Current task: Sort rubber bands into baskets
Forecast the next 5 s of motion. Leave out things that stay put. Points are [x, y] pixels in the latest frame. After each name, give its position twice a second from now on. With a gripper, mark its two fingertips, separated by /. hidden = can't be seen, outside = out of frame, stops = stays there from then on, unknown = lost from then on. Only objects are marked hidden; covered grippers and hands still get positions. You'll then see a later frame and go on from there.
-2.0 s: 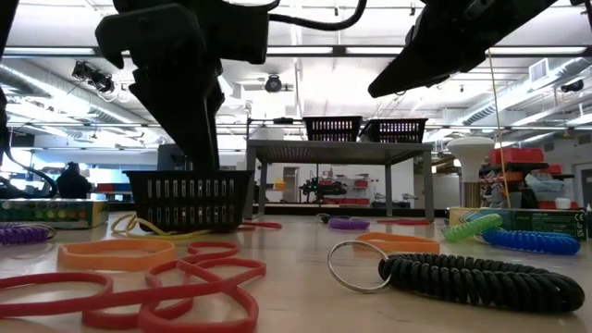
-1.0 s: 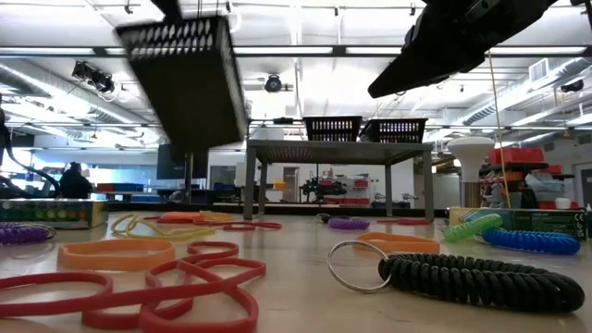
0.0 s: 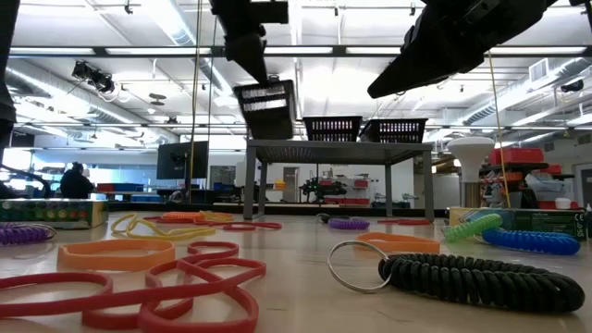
black plastic basket: [266, 109] [273, 118] [280, 116] [278, 118] [280, 125] stops
black plastic basket: [332, 130] [332, 130] [341, 130] stops
robot's left gripper: [269, 87]/[269, 87] [274, 98]/[274, 98] [281, 94]/[281, 94] [274, 96]/[274, 97] [282, 106]/[282, 109] [278, 83]/[279, 87] [253, 119]/[261, 115] [256, 124]/[262, 120] [255, 124]/[260, 121] [255, 117]/[264, 113] [258, 134]/[266, 131]
robot's right gripper: [371, 93]/[371, 93] [371, 92]/[370, 93] [370, 92]/[370, 92] [370, 91]/[369, 91] [368, 88]/[368, 88] [367, 87]/[367, 88] [365, 83]/[365, 84] stops

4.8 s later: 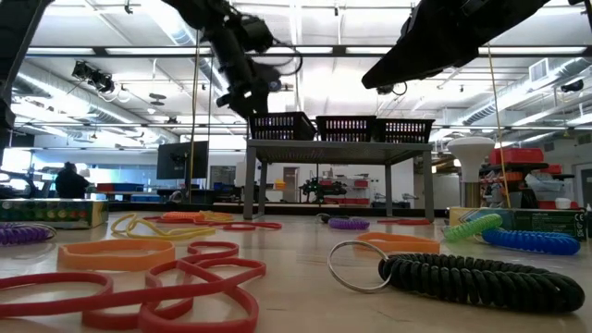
robot's left gripper: [257, 127]/[267, 124] [261, 133]/[263, 133] [265, 131]/[266, 130] [268, 129]/[269, 128] [261, 132]/[266, 130] [239, 114]/[248, 113] [250, 109]/[253, 107] [253, 109]/[253, 108] [256, 105]/[257, 103] [255, 107]/[256, 106] [260, 92]/[261, 92]
robot's right gripper: [365, 83]/[364, 83] [364, 82]/[364, 82] [365, 82]/[364, 82] [369, 77]/[369, 78] [369, 63]/[369, 63] [369, 60]/[368, 60] [390, 60]/[390, 60] [382, 103]/[382, 103] [375, 133]/[376, 133] [366, 129]/[367, 129] [369, 98]/[369, 98]

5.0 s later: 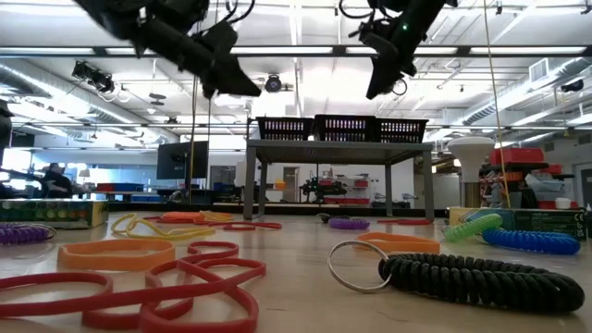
robot's left gripper: [260, 92]/[261, 92] [287, 114]/[287, 114] [290, 115]/[290, 115] [286, 106]/[286, 106] [289, 113]/[289, 113] [288, 117]/[288, 117] [288, 113]/[288, 113] [285, 77]/[285, 77] [248, 54]/[248, 54] [219, 87]/[219, 86] [219, 86]/[219, 86]
robot's right gripper: [369, 98]/[369, 98] [362, 92]/[362, 92] [362, 92]/[362, 92] [361, 91]/[361, 91] [361, 91]/[361, 91] [361, 91]/[361, 91] [361, 91]/[361, 91] [365, 80]/[365, 80] [377, 88]/[377, 88] [385, 132]/[385, 134] [409, 156]/[402, 160]

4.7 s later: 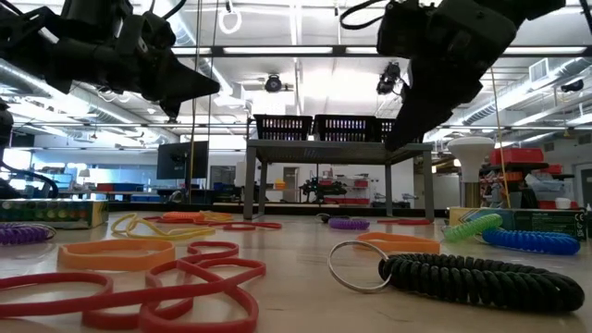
green coil wristband: [473, 228] [473, 228] [473, 228] [455, 208] [432, 174] [393, 79] [350, 33] [373, 85] [383, 123] hidden hidden
robot's right gripper: [388, 144]/[387, 149] [425, 166]/[411, 170] [477, 195]/[456, 196] [483, 231]/[475, 229] [429, 155]/[427, 155] [390, 51]/[388, 52] [351, 11]/[351, 13] [367, 82]/[367, 82] [383, 122]/[386, 121] [379, 116]/[384, 115] [355, 78]/[356, 78]

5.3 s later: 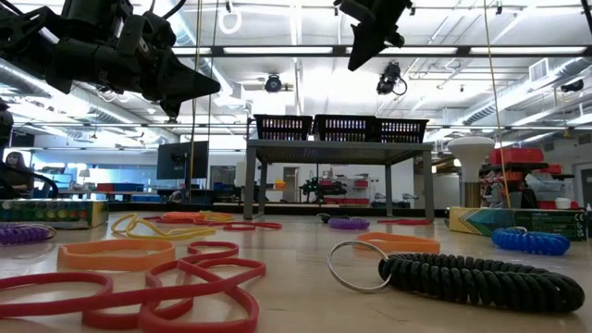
red rubber band: [240, 226] [240, 226] [240, 226] [240, 226] [240, 226] [241, 226] [242, 226] [263, 204] [296, 167] [330, 130] [333, 116]
robot's left gripper: [220, 86]/[219, 86] [220, 86]/[219, 86] [220, 86]/[219, 86] [222, 72]/[222, 71] [231, 78]/[231, 77] [227, 156]/[227, 154] [245, 215]/[243, 220] [228, 230]/[226, 231] [267, 145]/[267, 145] [323, 107]/[323, 107] [341, 86]/[341, 86]
robot's right gripper: [350, 70]/[351, 70] [328, 88]/[328, 88] [335, 83]/[334, 84] [355, 102]/[355, 102] [376, 99]/[376, 100] [379, 93]/[379, 94] [376, 99]/[376, 99] [377, 102]/[376, 103] [388, 113]/[388, 113] [398, 101]/[396, 104] [384, 83]/[375, 95]

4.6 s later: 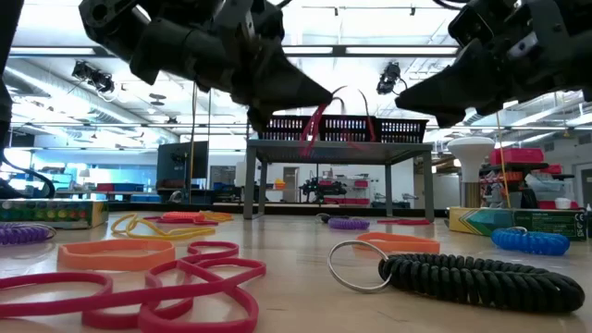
red rubber band: [337, 122] [332, 115] [328, 107] [324, 100] [332, 89] [341, 111] hidden hidden hidden hidden hidden
robot's left gripper: [331, 97]/[331, 97] [341, 86]/[341, 85] [333, 64]/[333, 63] [268, 61]/[264, 49] [216, 78]/[213, 69] [217, 81]/[215, 72] [217, 78]/[215, 70] [217, 77]/[215, 68] [218, 81]/[215, 71] [215, 87]/[214, 86] [225, 129]/[225, 129]
robot's right gripper: [399, 97]/[395, 103] [368, 82]/[361, 94] [326, 82]/[325, 84] [318, 72]/[318, 72] [309, 58]/[309, 58] [331, 104]/[331, 104] [329, 131]/[330, 131] [320, 110]/[331, 112] [328, 72]/[329, 73] [350, 98]/[350, 99] [360, 87]/[360, 87]

